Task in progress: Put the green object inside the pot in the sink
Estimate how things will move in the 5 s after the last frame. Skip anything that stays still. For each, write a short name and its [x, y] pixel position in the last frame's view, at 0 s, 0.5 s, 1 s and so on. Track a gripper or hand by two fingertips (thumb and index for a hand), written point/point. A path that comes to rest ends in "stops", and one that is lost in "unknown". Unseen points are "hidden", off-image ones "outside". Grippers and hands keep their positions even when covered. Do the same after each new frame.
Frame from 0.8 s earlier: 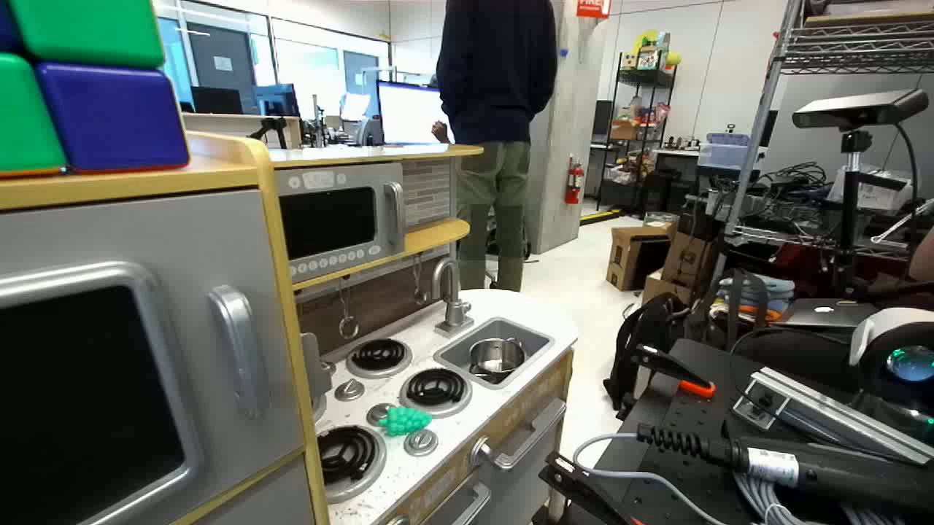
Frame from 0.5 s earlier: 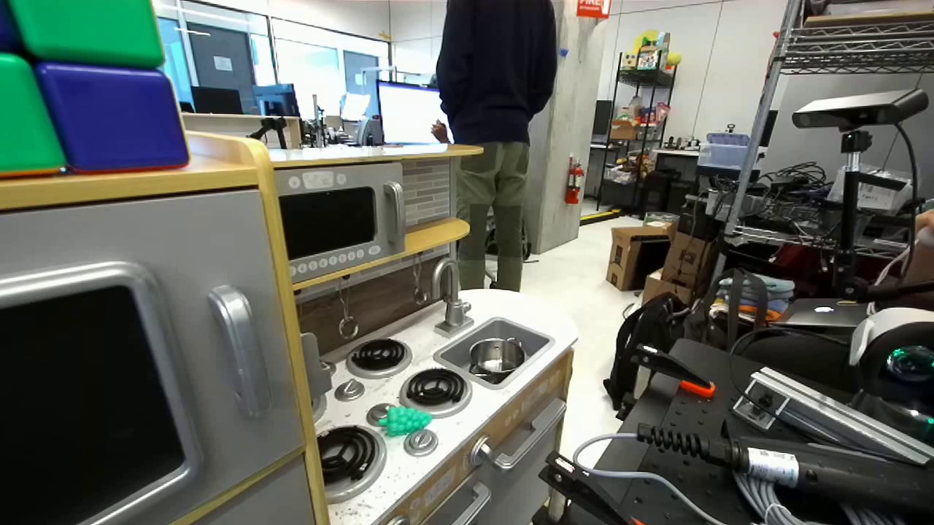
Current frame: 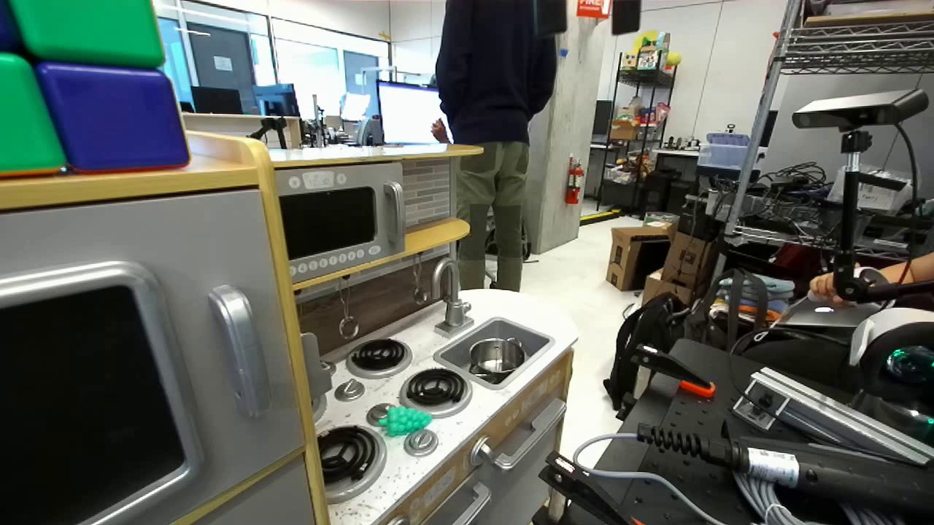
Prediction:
human hand on the right: [822, 279]/[810, 290] [818, 322]/[803, 335] [866, 246]/[864, 265] [890, 193]/[900, 217] [869, 205]/[884, 228] [875, 217]/[888, 242] [882, 230]/[892, 256] [873, 233]/[878, 257] [853, 230]/[852, 249] [836, 238]/[829, 254] [827, 288]/[819, 302]
gripper: [622, 33]/[555, 37] [526, 131]/[465, 145] [511, 169]/[454, 194] [505, 178]/[459, 204] [481, 188]/[452, 209] [460, 202]/[442, 218] [442, 208]/[431, 228] [416, 280]/[416, 309] [417, 318]/[420, 350] [414, 331]/[417, 364] [402, 354]/[405, 389]

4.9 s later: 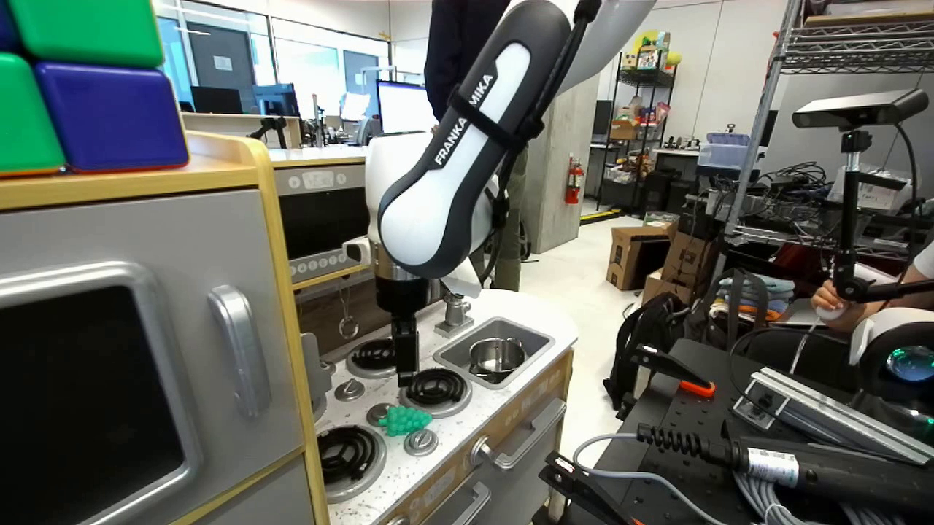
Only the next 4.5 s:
green toy grapes: [406, 421] [406, 421] [406, 420] [410, 407] [413, 394] [443, 365] [481, 329] [504, 323] [493, 357] [495, 363]
human hand on the left: outside outside [406, 116]/[404, 106] [419, 121]/[416, 112] [431, 127]/[427, 118] [431, 130]/[424, 121] [425, 132]/[414, 123] [408, 113]/[401, 104] [413, 115]/[407, 104] outside
human hand on the right: [826, 286]/[819, 300] [832, 300]/[822, 314] [841, 305]/[827, 320] [862, 255]/[849, 274] [883, 205]/[870, 227] [862, 220]/[850, 242] [826, 261]/[815, 279] [808, 291]/[798, 307] [814, 273]/[806, 289] [887, 174]/[881, 197]
gripper: [404, 347]/[407, 382] [394, 401]/[395, 440] [390, 421]/[390, 457] [386, 419]/[386, 430] [389, 402]/[388, 405] [416, 350]/[415, 353] [467, 316]/[466, 319] [490, 318]/[489, 320] [493, 325]/[488, 333] [487, 323]/[478, 346]

